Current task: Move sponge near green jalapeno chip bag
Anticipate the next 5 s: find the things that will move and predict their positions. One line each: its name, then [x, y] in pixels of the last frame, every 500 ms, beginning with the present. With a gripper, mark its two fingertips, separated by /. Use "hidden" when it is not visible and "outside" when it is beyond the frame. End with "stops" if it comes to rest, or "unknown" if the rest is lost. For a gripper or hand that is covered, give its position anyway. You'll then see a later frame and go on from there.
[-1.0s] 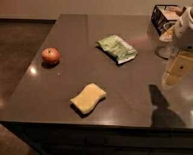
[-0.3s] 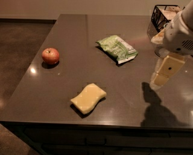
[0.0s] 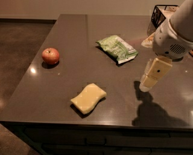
yellow sponge: [88, 98] [88, 98] [88, 98] [88, 98] [88, 98] [95, 89] [101, 79] [109, 69] [120, 59] [124, 59] [125, 60]
robot gripper: [144, 90]/[142, 44] [131, 103]/[128, 56] [118, 114]/[112, 69] [107, 116]/[103, 75] [98, 114]/[96, 81] [103, 102]/[102, 76] [108, 90]/[108, 70] [114, 78]/[115, 63] [124, 68]/[125, 54] [128, 67]/[128, 54] [128, 68]/[129, 54]

